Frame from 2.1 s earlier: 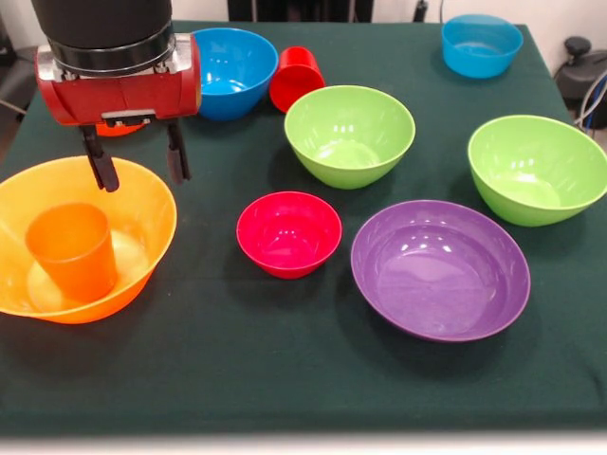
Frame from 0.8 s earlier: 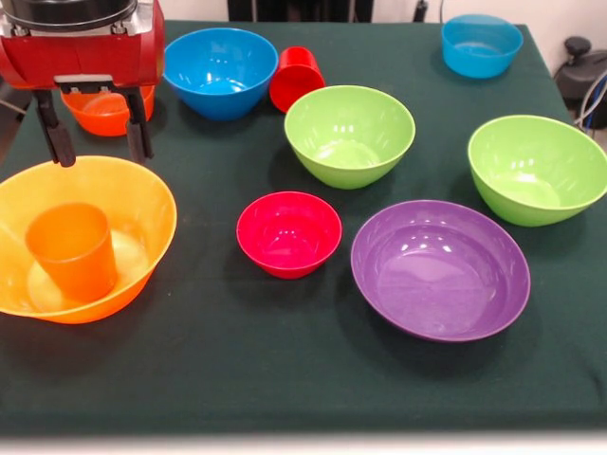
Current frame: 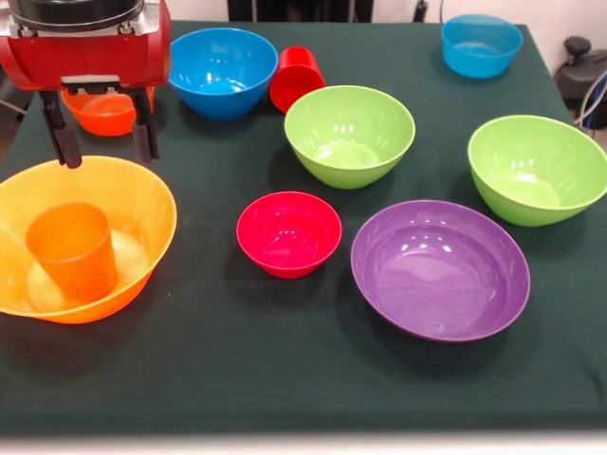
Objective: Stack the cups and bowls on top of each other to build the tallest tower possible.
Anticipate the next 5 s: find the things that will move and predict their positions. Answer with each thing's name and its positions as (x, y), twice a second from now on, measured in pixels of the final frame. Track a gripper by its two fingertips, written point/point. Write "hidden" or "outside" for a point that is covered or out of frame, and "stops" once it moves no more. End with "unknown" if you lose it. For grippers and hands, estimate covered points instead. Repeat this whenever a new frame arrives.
robot gripper: (72, 166)/(147, 161) (89, 171)/(162, 165) (128, 190)/(200, 182) (151, 206)/(218, 197) (157, 211)/(222, 202) (155, 212)/(221, 202) (148, 212)/(217, 203) (144, 216)/(213, 207) (147, 224)/(213, 217) (140, 226)/(205, 221) (120, 223)/(185, 221)

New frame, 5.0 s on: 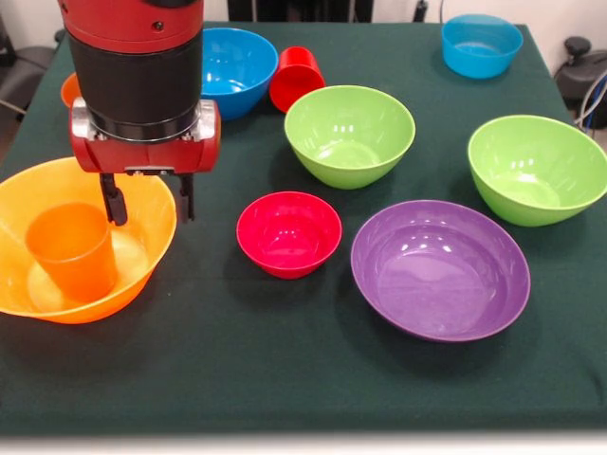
robot gripper: (120, 223)/(185, 221) (123, 223)/(189, 221) (138, 226)/(203, 223) (140, 229)/(204, 226) (148, 237)/(209, 234) (144, 242)/(203, 240) (130, 240)/(191, 238) (129, 239)/(190, 238) (132, 240)/(193, 239) (133, 241)/(193, 240) (141, 246)/(200, 245)

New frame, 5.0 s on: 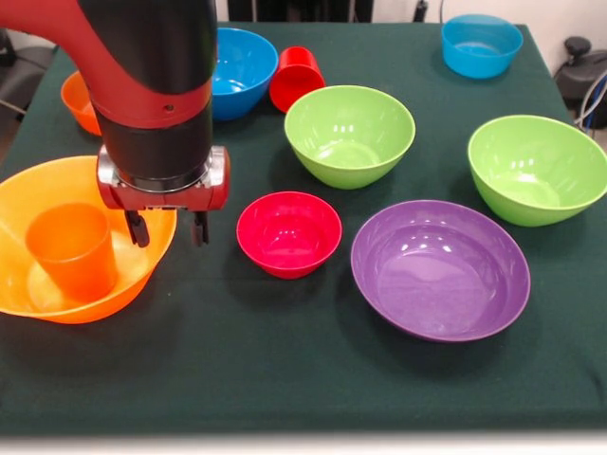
large orange bowl: (76, 240) (76, 240) (76, 240) (76, 240) (76, 240) (76, 240) (76, 240) (76, 240) (68, 240) (57, 241) (53, 241)
orange cup: (73, 251) (73, 251) (73, 251) (73, 251) (73, 251) (73, 251) (73, 251) (73, 251) (64, 250) (53, 249) (47, 247)
robot gripper: (141, 246)/(200, 245) (146, 247)/(203, 247) (132, 248)/(189, 249) (129, 247)/(186, 248) (131, 248)/(188, 249) (134, 250)/(191, 251) (137, 253)/(191, 253) (136, 259)/(190, 259) (132, 259)/(172, 261) (126, 256)/(149, 260) (120, 253)/(141, 259)

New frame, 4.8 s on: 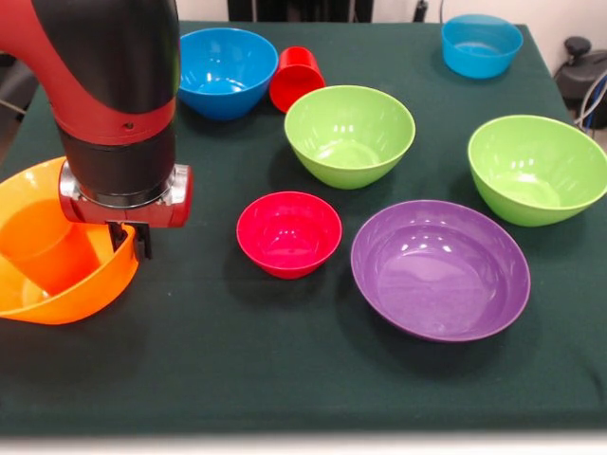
large orange bowl: (53, 241) (53, 241) (59, 243) (71, 247) (80, 250) (81, 251) (83, 252) (89, 254) (98, 256) (105, 256) (107, 256)
orange cup: (47, 247) (47, 247) (56, 252) (73, 259) (83, 262) (83, 263) (86, 264) (94, 267) (106, 269) (114, 269) (116, 269)
robot gripper: (120, 253)/(141, 259) (120, 253)/(141, 259) (129, 253)/(151, 258) (148, 255)/(169, 260) (158, 256)/(180, 260) (159, 259)/(181, 263) (162, 261)/(184, 264) (171, 261)/(191, 265) (184, 263)/(205, 265) (193, 263)/(212, 264) (194, 262)/(214, 264)

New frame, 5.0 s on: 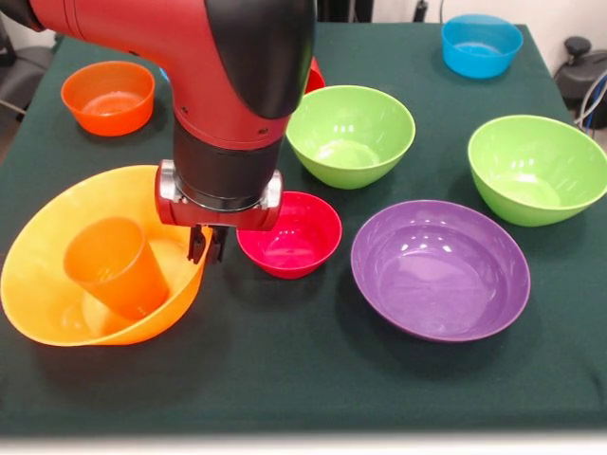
large orange bowl: (107, 256) (127, 257) (147, 257) (161, 258) (165, 258) (168, 259) (186, 262) (198, 263) (205, 265) (210, 268) (216, 272)
orange cup: (116, 269) (135, 270) (155, 270) (168, 270) (172, 270) (175, 271) (192, 274) (203, 275) (209, 277) (213, 281) (220, 284)
small pink-red bowl: (289, 234) (289, 234) (292, 234) (298, 233) (301, 232) (303, 231) (310, 224) (317, 217) (319, 215) (322, 213) (324, 211)
robot gripper: (194, 262)/(214, 264) (215, 263)/(234, 264) (235, 264)/(254, 265) (249, 264)/(268, 266) (252, 264)/(271, 266) (255, 264)/(274, 266) (271, 269)/(291, 269) (283, 272)/(303, 271) (289, 275)/(310, 275) (294, 283)/(315, 284) (301, 286)/(323, 287)

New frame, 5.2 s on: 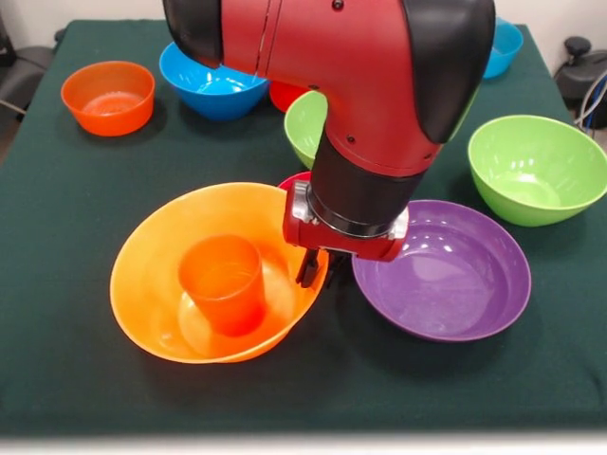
large orange bowl: (219, 273) (236, 278) (245, 281) (248, 284) (249, 290) (249, 290) (211, 287) (244, 292) (252, 294) stops
orange cup: (223, 285) (240, 290) (247, 293) (249, 294) (253, 300) (253, 300) (215, 296) (270, 313) (289, 301) (291, 290) (291, 291)
shallow purple bowl: (441, 271) (442, 271) (442, 271) (442, 271) (460, 263) stops
robot gripper: (303, 286)/(326, 287) (321, 289)/(344, 290) (327, 291)/(354, 293) (326, 292)/(359, 296) (322, 290)/(376, 301) (322, 287)/(375, 300) (254, 236)/(316, 257) (223, 206)/(293, 227) (216, 196)/(289, 216) stops

